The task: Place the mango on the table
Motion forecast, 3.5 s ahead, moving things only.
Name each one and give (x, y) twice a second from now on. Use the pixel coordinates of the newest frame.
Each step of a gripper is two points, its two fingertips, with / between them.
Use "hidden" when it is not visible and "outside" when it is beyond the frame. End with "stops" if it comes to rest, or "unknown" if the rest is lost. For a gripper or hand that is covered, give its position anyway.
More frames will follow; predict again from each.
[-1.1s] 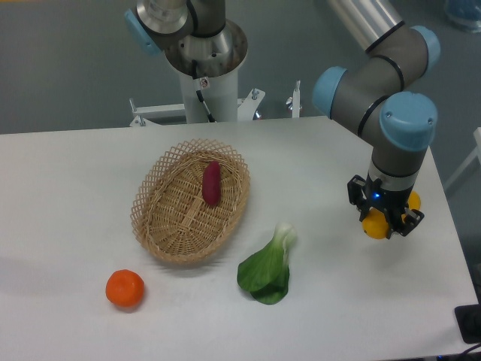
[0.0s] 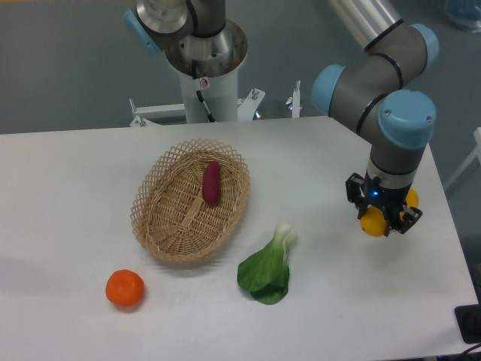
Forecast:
yellow mango: (389, 213) (365, 202) (353, 208) (345, 222) (337, 234) (334, 240) stops
gripper: (384, 229)/(367, 219) (356, 214)/(341, 204) (346, 222)/(331, 212) (341, 241)/(326, 232) (330, 250)/(314, 240) (340, 258)/(306, 237) (356, 264)/(320, 243) (381, 257)/(342, 231)

